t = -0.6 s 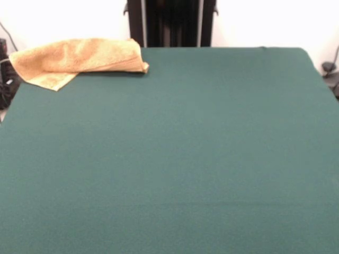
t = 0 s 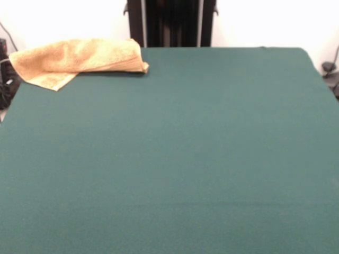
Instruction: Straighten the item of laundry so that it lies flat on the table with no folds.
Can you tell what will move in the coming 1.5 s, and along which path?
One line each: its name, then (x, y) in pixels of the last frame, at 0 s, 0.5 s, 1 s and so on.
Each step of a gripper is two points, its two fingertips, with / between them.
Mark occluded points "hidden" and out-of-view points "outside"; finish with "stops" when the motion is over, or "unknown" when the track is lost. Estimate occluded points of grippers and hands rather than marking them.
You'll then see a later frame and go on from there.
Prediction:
gripper: outside (42, 9)/(29, 3) (73, 34)/(59, 32) (99, 55)/(86, 55)

